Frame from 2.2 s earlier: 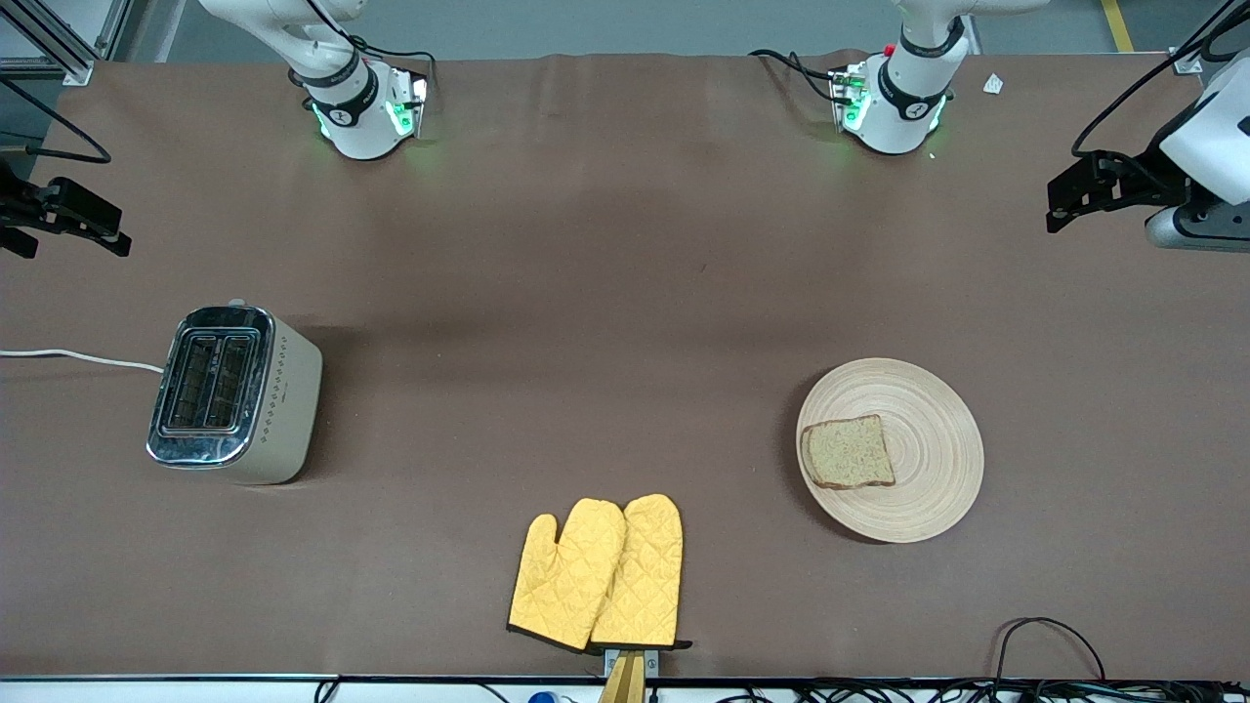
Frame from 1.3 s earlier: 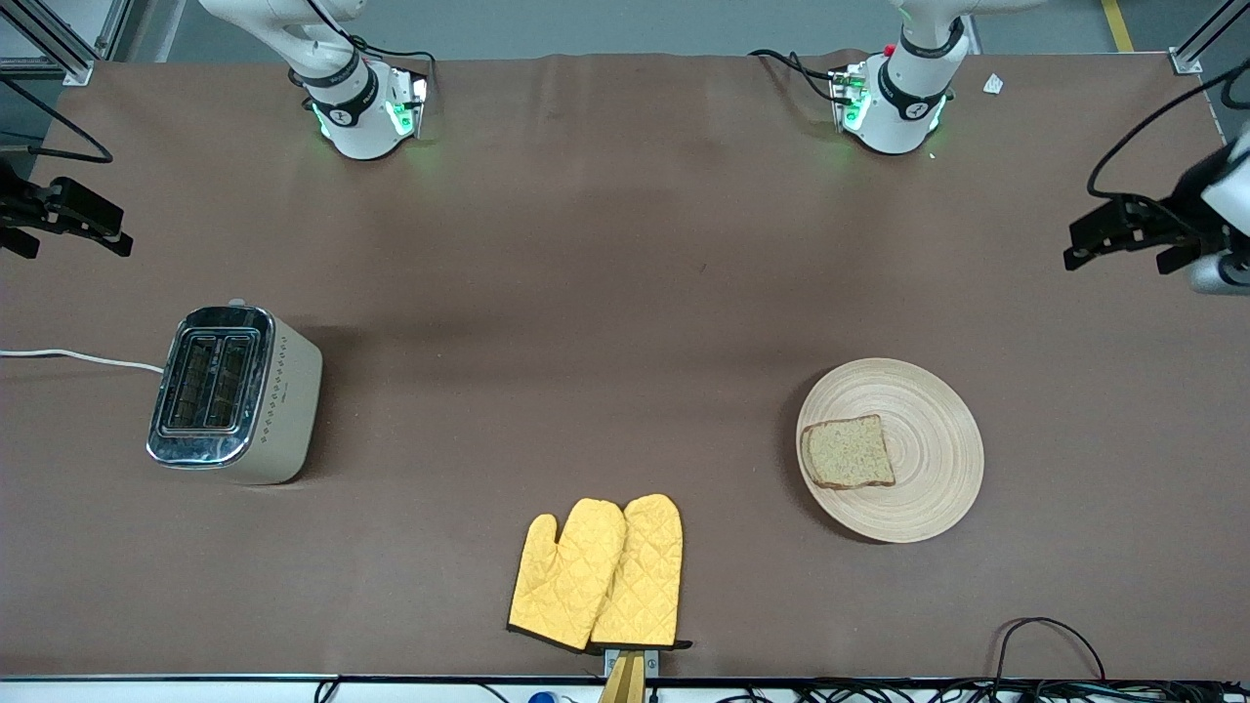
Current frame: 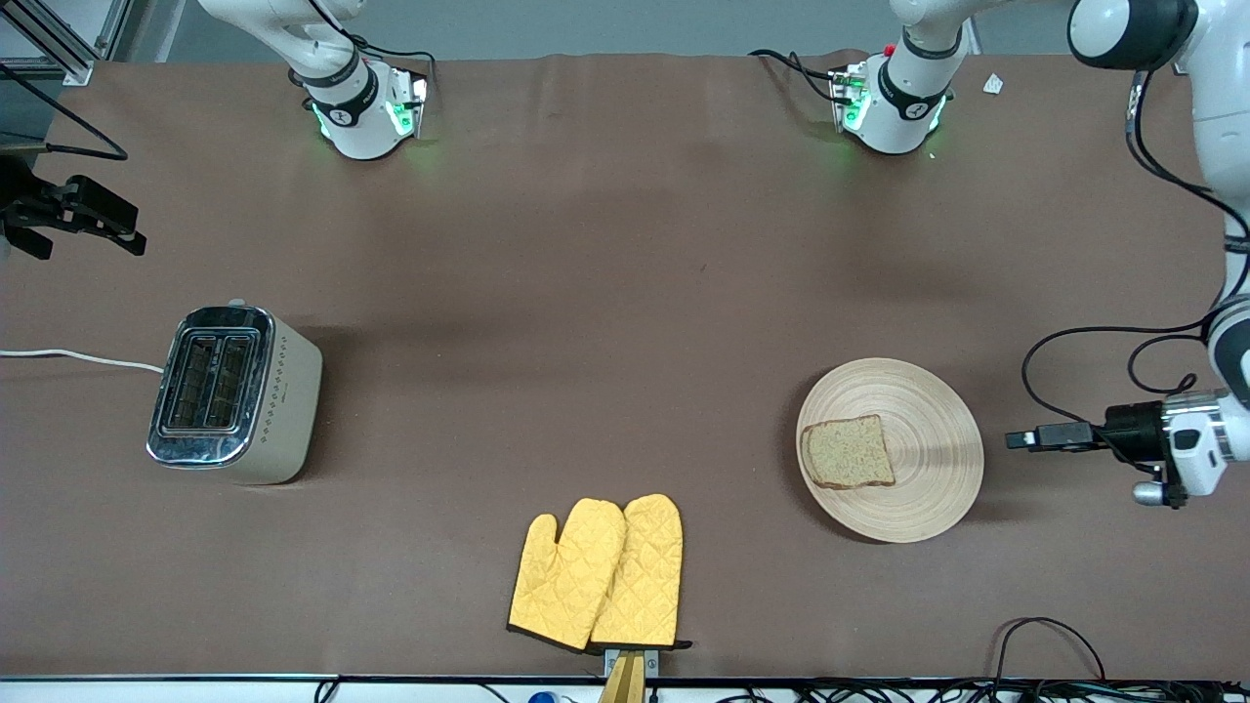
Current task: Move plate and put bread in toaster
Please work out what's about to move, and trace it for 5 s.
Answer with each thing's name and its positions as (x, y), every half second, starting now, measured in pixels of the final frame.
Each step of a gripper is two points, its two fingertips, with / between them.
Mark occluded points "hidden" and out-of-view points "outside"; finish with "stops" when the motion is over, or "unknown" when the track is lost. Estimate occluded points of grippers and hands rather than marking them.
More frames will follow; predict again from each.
round wooden plate: (891, 449) (891, 449) (891, 449) (891, 449) (885, 449) (835, 440) (742, 422) (634, 408) (574, 400) stops
slice of bread: (848, 451) (848, 451) (848, 451) (848, 451) (842, 451) (792, 440) (698, 419) (592, 407) (533, 399) stops
robot's left gripper: (1007, 442)/(1026, 446) (978, 441)/(993, 450) (967, 443)/(978, 451) (961, 447)/(967, 450) (962, 448)/(963, 449) (929, 448)/(930, 450) (815, 436)/(817, 437) (683, 414)/(686, 416) (639, 408)/(641, 409) (642, 417)/(658, 425) (697, 433)/(738, 443)
robot's right gripper: (53, 251)/(140, 248) (54, 252)/(142, 248) (58, 252)/(145, 248) (58, 252)/(145, 248) (55, 254)/(143, 250) (54, 254)/(142, 250) (53, 257)/(141, 253) (52, 258)/(139, 254) (70, 262)/(151, 257) (122, 288)/(193, 284) (236, 351)/(299, 351)

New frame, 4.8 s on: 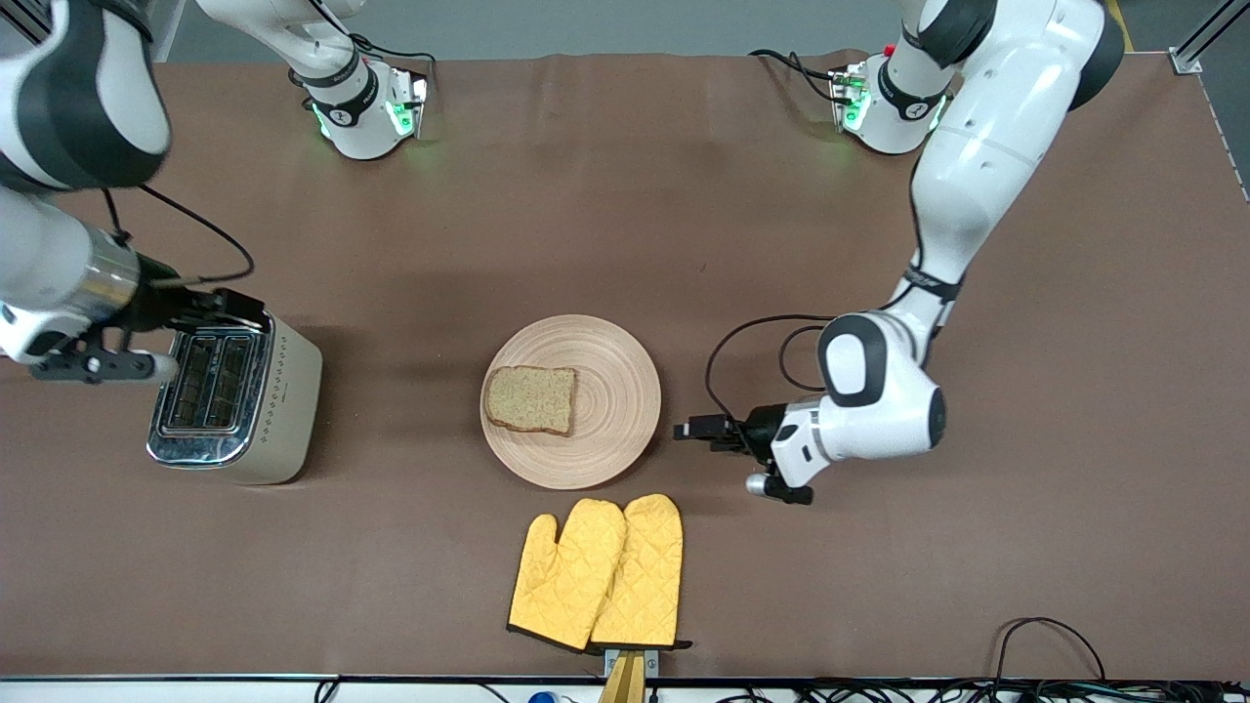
slice of bread: (531, 398) (531, 398) (531, 398) (531, 398) (531, 398) (532, 399) (534, 400) (535, 400) (538, 398) (539, 397) (472, 394)
robot's left gripper: (673, 432)/(706, 443) (755, 423)/(809, 435) (968, 365)/(1045, 373) (1073, 296)/(1165, 296) (1065, 281)/(1155, 281) (1066, 279)/(1155, 279) (1087, 262)/(1180, 259) (1089, 235)/(1181, 231) (1087, 226)/(1178, 221) stops
robot's right gripper: (196, 327)/(263, 325) (309, 369)/(365, 372) (378, 398)/(426, 405) (427, 396)/(475, 398) (465, 397)/(488, 398) (476, 398)/(498, 398) (483, 397)/(502, 397) (486, 397)/(501, 397) (494, 398)/(496, 398) (494, 397)/(495, 397) (448, 390)/(449, 390)

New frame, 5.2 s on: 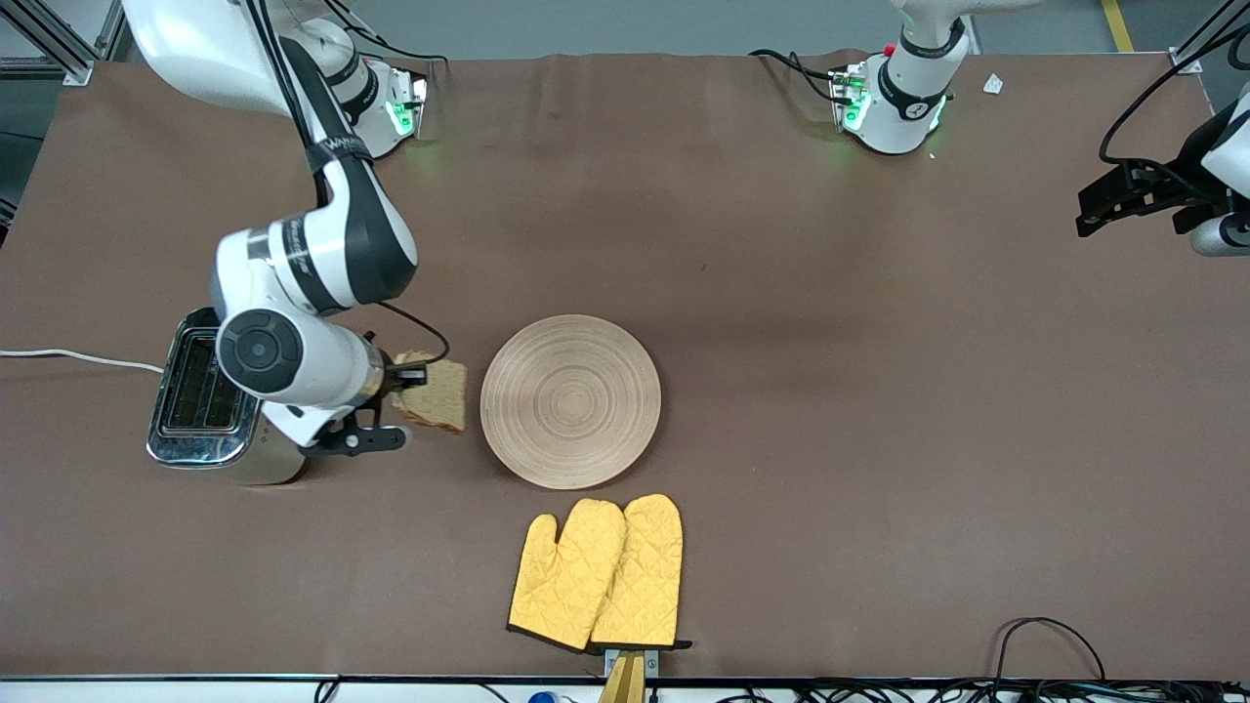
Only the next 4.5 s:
slice of bread: (430, 392) (307, 391) (261, 390) (216, 389) hidden hidden hidden hidden hidden (217, 389)
robot's right gripper: (396, 384)/(397, 383) (266, 375)/(268, 375) (153, 371)/(154, 371) (135, 367)/(137, 367) (143, 369)/(145, 369) (148, 370)/(174, 371) (127, 362)/(211, 370) (66, 284)/(148, 303) (14, 271)/(92, 286) (22, 259)/(97, 269)

